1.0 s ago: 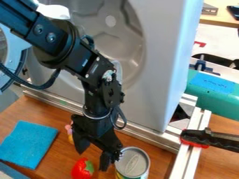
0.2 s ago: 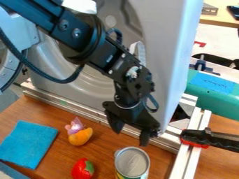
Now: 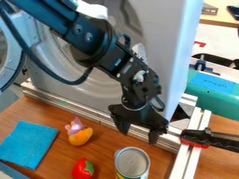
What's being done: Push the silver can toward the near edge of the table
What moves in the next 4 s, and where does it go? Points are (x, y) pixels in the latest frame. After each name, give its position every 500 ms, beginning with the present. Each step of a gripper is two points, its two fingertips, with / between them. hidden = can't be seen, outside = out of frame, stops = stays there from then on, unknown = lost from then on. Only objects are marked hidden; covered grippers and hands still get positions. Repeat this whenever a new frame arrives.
silver can: (132, 167) (132, 167) (132, 167) (135, 174) (136, 176) (135, 177) stops
black robot gripper: (125, 135)/(152, 144) (130, 143)/(156, 151) (129, 146)/(155, 156) (128, 160)/(156, 173) (124, 163)/(152, 174) (119, 162)/(147, 172) (115, 161)/(142, 169) (74, 142)/(100, 152) (49, 130)/(74, 141)

